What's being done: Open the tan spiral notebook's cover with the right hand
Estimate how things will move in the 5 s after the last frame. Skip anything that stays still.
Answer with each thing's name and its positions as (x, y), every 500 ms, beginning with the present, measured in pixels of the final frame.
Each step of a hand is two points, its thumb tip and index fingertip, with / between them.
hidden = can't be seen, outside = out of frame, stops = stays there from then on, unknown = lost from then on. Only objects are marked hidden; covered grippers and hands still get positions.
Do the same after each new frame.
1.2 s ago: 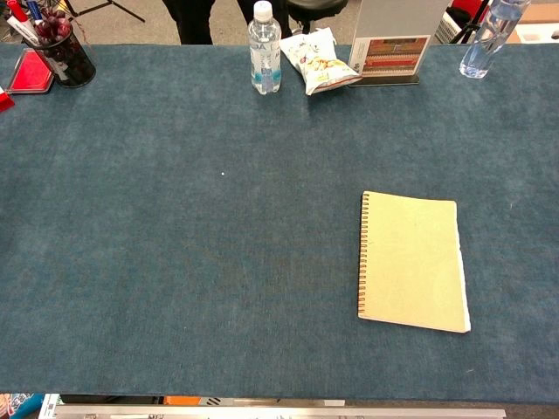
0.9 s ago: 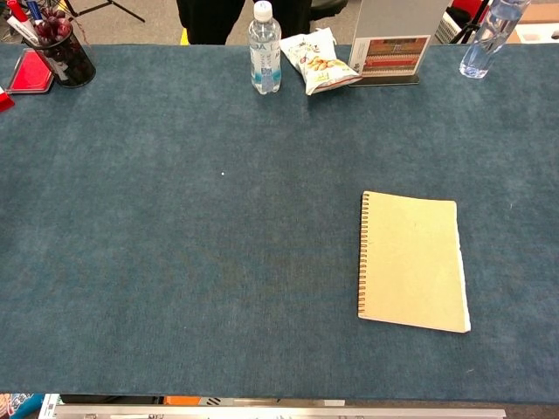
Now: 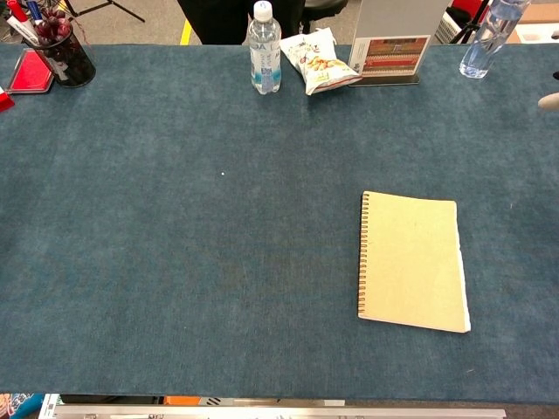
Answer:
tan spiral notebook: (412, 261) (412, 261) (412, 261) (412, 261) (412, 261) (412, 261) (412, 261) (407, 260) (401, 258) (386, 252) (381, 250)
right robot hand: (557, 157)/(539, 104) (544, 189)/(502, 137) (522, 224)/(474, 159) (504, 249)/(452, 184) (485, 265)/(432, 201) (469, 267)/(417, 206) (462, 267)/(410, 208) (456, 264)/(404, 208) (449, 260)/(398, 206) (432, 247)/(386, 196) (425, 245)/(380, 204)

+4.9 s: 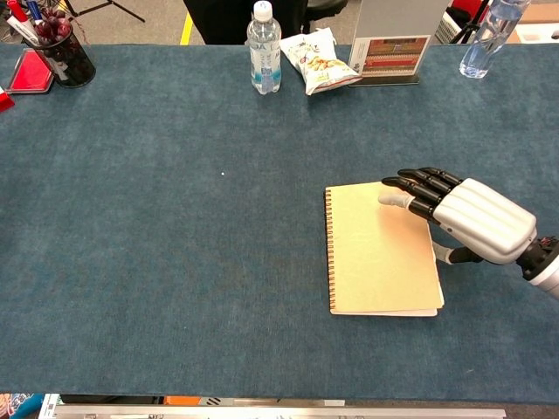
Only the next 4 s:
tan spiral notebook: (381, 250) (381, 250) (389, 251) (425, 251) (460, 261) (457, 263) (441, 258) (413, 256) (413, 256)
right robot hand: (425, 244)/(378, 200) (425, 246)/(387, 223) (431, 244)/(414, 234) (465, 234)/(449, 227) (486, 225)/(475, 222) (458, 214)/(438, 206) (428, 202)/(395, 179) (425, 192)/(386, 144) (498, 173)/(467, 111)

